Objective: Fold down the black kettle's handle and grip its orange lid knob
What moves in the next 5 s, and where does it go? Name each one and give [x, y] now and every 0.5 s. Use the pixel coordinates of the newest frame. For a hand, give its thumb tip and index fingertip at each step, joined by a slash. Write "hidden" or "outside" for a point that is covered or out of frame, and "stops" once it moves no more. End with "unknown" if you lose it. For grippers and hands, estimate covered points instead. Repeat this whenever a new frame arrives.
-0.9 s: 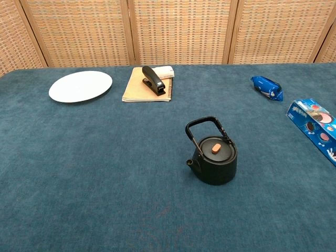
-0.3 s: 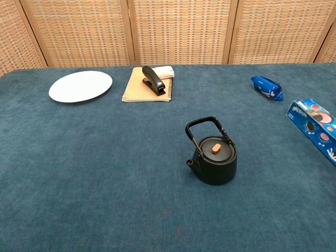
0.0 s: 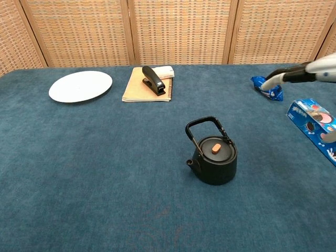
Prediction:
black kettle with orange knob: [213, 155] [213, 155] [213, 155] [213, 155] [223, 160] [227, 166] [227, 166] [227, 166] [227, 167] [227, 167] [224, 171]
five-fingered robot hand: [323, 139]/[262, 88] [245, 136]/[195, 97] [217, 157]/[177, 122] [222, 157]/[186, 129] [252, 152]/[212, 128] [298, 164]/[243, 136] [297, 195]/[238, 161] [289, 206]/[236, 172] [286, 215]/[237, 179] [284, 220]/[242, 191] [265, 211]/[254, 181]

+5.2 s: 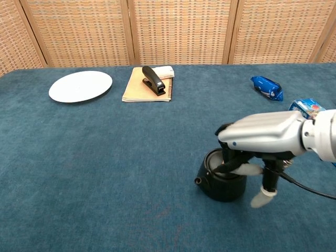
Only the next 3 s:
black kettle with orange knob: [223, 174] [211, 185] [207, 174] [203, 184] [206, 172] [206, 153] [206, 134]
five-fingered robot hand: [253, 205]/[261, 171] [203, 194]/[242, 155] [185, 170]/[233, 144] [181, 161]/[229, 148] [190, 142]/[226, 139] [184, 122]/[221, 118] [178, 102]/[217, 98]

